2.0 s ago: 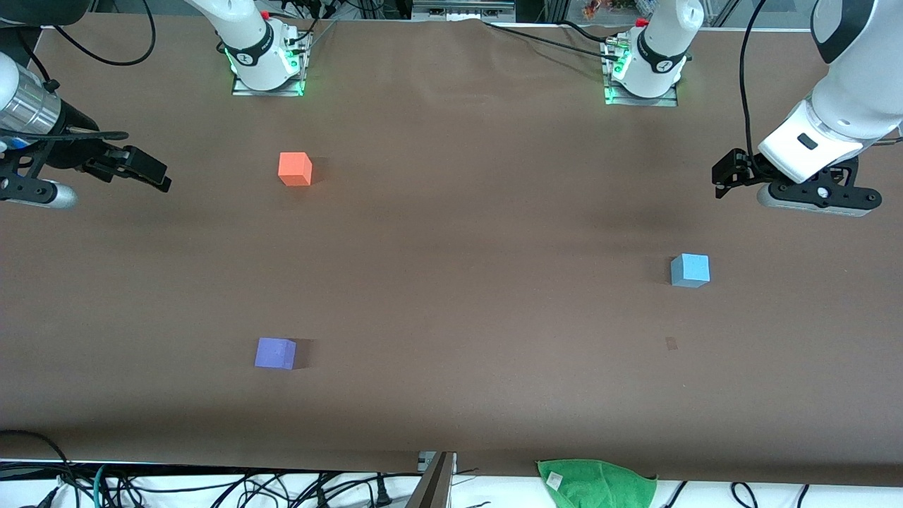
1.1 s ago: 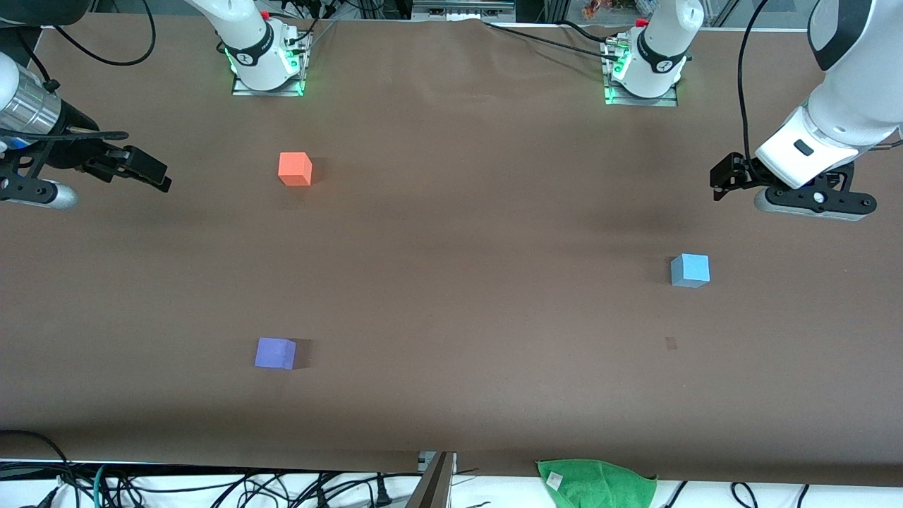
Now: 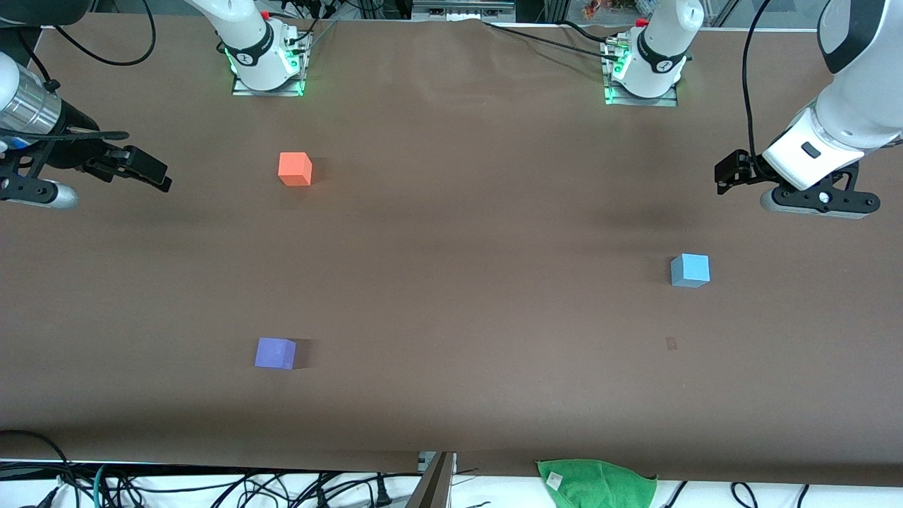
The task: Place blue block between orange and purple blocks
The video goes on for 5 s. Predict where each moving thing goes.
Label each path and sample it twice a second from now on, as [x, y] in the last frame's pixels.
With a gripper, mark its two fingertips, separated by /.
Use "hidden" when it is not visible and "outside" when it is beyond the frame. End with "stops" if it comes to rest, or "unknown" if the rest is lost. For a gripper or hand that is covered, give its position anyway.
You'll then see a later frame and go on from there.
robot's left gripper: [721, 189]/[776, 194] [720, 189]/[775, 194] [703, 214]/[753, 218] [702, 263]/[744, 267] [683, 267]/[722, 273] [669, 266]/[704, 272] [670, 266]/[693, 271] [609, 253]/[633, 261] [497, 229]/[520, 233] [464, 235]/[485, 237] [458, 239]/[490, 240]
robot's right gripper: [115, 178]/[166, 187] [115, 178]/[166, 187] [115, 178]/[166, 187] [115, 178]/[166, 187] [114, 178]/[166, 187] [114, 178]/[165, 187] [113, 178]/[164, 187] [112, 178]/[163, 187] [111, 178]/[162, 188] [98, 188]/[149, 199] [97, 203]/[147, 214]

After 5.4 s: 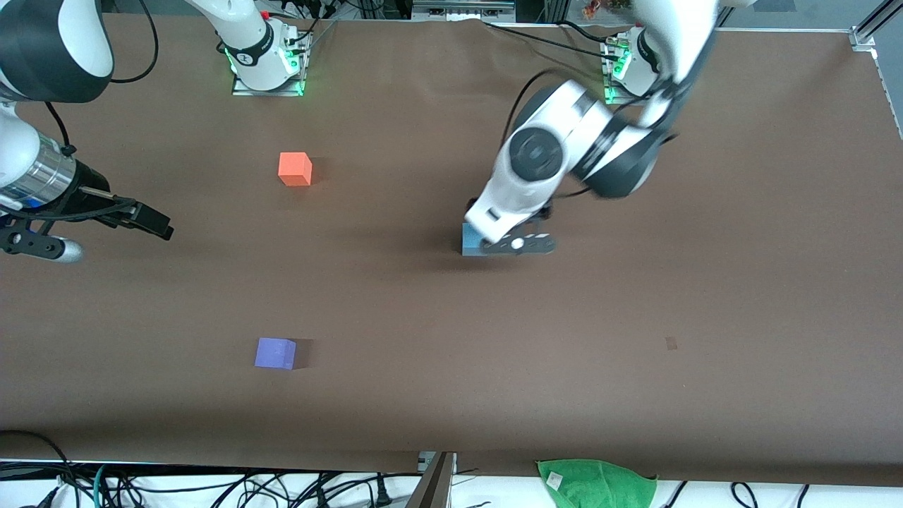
light blue block: [476, 238] [476, 238] [476, 238] [476, 238] [476, 238] [476, 238] [473, 244] [383, 271] [308, 273] [279, 246] [286, 249]
robot's left gripper: [484, 217]/[528, 216] [618, 197]/[672, 185] [717, 215]/[770, 209] [719, 195]/[774, 193] [718, 188]/[772, 186] [715, 188]/[769, 187] stops
robot's right gripper: [121, 223]/[169, 234] [210, 241]/[257, 245] [306, 260]/[348, 261] [412, 241]/[451, 243] [450, 236]/[488, 234] [461, 232]/[498, 229] [463, 241]/[485, 239] [400, 270]/[422, 272] [276, 265]/[299, 266] [268, 240]/[289, 240] [275, 244]/[296, 243]

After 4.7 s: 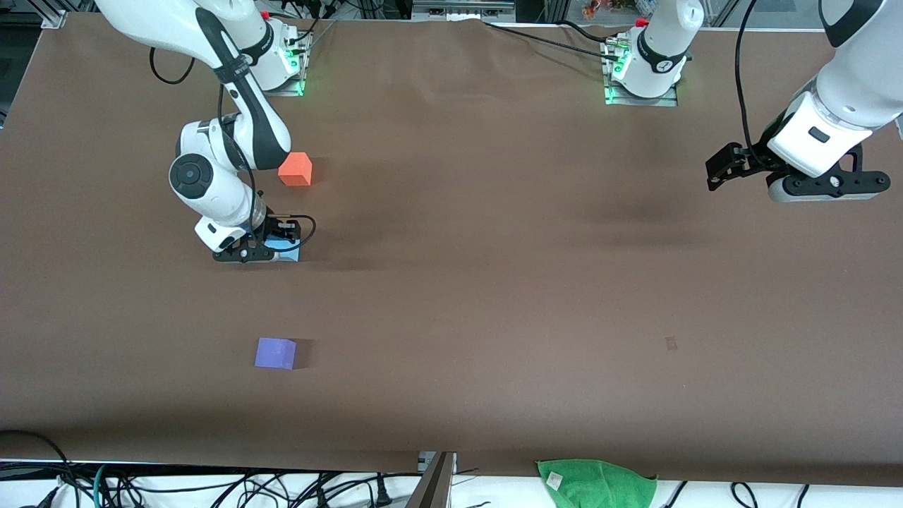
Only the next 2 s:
robot's right gripper: [271, 241]/[292, 241] [277, 245]/[297, 244] [269, 249]/[303, 247] [246, 249]/[288, 245] [199, 213]/[247, 209]

